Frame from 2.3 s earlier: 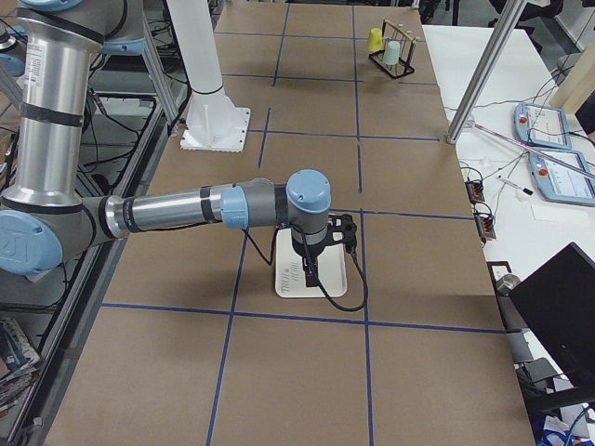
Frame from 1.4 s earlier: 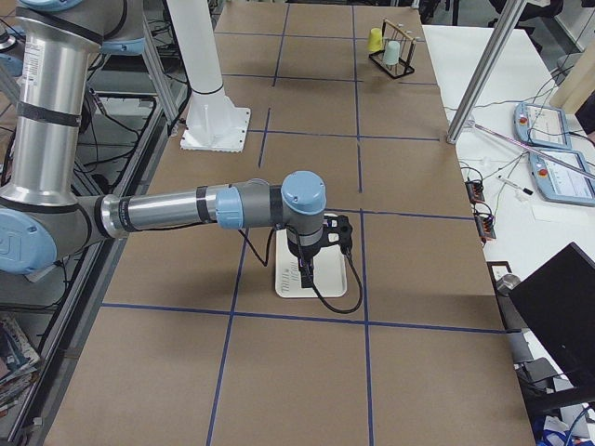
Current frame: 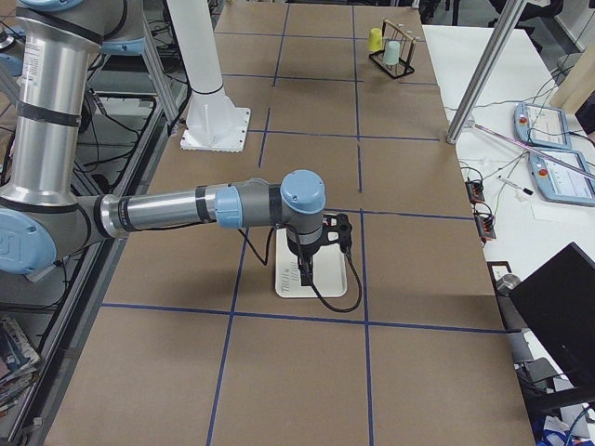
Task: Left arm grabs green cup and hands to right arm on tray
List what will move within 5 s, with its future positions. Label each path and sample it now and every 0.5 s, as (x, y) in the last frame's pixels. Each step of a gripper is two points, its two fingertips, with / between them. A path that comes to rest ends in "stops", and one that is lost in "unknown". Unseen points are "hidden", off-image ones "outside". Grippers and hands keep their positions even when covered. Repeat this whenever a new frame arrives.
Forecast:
pale green cup: (391, 53) (391, 53) (391, 53) (391, 53) (391, 53) (391, 53) (391, 53) (391, 53) (391, 53) (385, 41) (379, 29)
robot's left gripper: outside outside (377, 10)/(383, 17) (386, 29)/(393, 39) (391, 39)/(398, 49) (390, 42)/(396, 53) (388, 44)/(394, 55) (387, 47)/(392, 57) (389, 48)/(393, 55) (383, 33)/(387, 41) (377, 19)/(381, 26)
robot's right gripper: (304, 250)/(306, 281) (306, 239)/(308, 269) (307, 228)/(308, 259) (307, 227)/(308, 258) (307, 227)/(308, 258) (307, 226)/(308, 257) (307, 226)/(308, 257) (307, 226)/(308, 257) (307, 225)/(308, 256) stops

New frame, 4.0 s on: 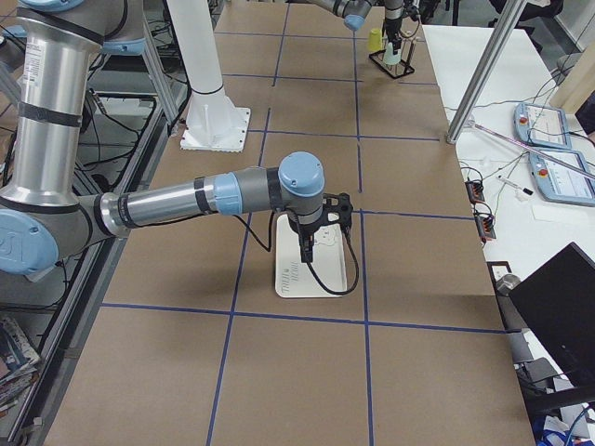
pale green cup: (391, 53) (385, 41) (379, 29) (371, 20) (350, 32) (336, 40) (329, 44) (328, 43) (326, 42) (316, 43) (306, 44)
robot's left gripper: (389, 48)/(393, 55) (383, 33)/(387, 41) (377, 19)/(381, 26) (366, 15)/(371, 19) (338, 33)/(345, 34) (327, 44)/(334, 42) (324, 46)/(331, 38) (323, 49)/(329, 38) (320, 50)/(326, 36) (310, 50)/(316, 35) (303, 52)/(309, 36)
robot's right gripper: (307, 225)/(308, 256) (307, 223)/(309, 253) (307, 220)/(309, 251) (313, 200)/(316, 229) (327, 169)/(327, 195) (327, 129)/(324, 156) (323, 97)/(316, 124) (319, 70)/(312, 97) (320, 45)/(313, 73) (321, 36)/(314, 63) (315, 30)/(308, 57)

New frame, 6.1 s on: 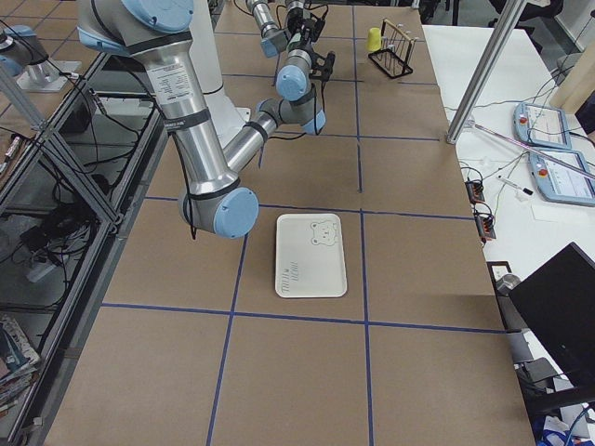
pale green cup: (297, 46) (295, 46) (295, 46) (296, 46) (297, 47) (310, 74) (327, 112) (344, 150) (330, 197) (312, 238) (311, 242)
robot's left gripper: (295, 55)/(302, 39) (294, 54)/(301, 38) (294, 54)/(303, 34) (295, 55)/(305, 32) (299, 54)/(309, 30) (309, 55)/(319, 32) (329, 68)/(338, 52) (338, 70)/(344, 68) (340, 50)/(340, 60) (341, 31)/(338, 43) (339, 26)/(335, 37)
robot's right gripper: (310, 26)/(304, 50) (306, 34)/(304, 42) (304, 36)/(304, 37) (303, 36)/(303, 37) (301, 41)/(301, 42) (313, 57)/(313, 58) (340, 100)/(340, 101) (350, 148)/(350, 149) (330, 206)/(330, 207) (311, 231)/(311, 232) (307, 237)/(307, 238)

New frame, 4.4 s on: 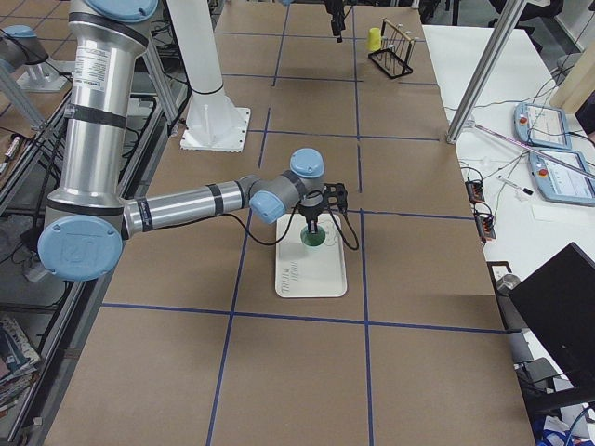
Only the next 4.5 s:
robot's left gripper: (342, 33)/(339, 45) (339, 26)/(335, 37) (338, 25)/(335, 36) (339, 25)/(335, 36) (339, 20)/(335, 32) (341, 3)/(334, 13) outside outside stops
robot's right gripper: (313, 229)/(313, 230) (307, 237)/(308, 238) (307, 237)/(307, 239) (309, 224)/(313, 242) (322, 206)/(326, 231) (325, 224)/(330, 253) (310, 261)/(315, 292) (297, 286)/(302, 320) stops

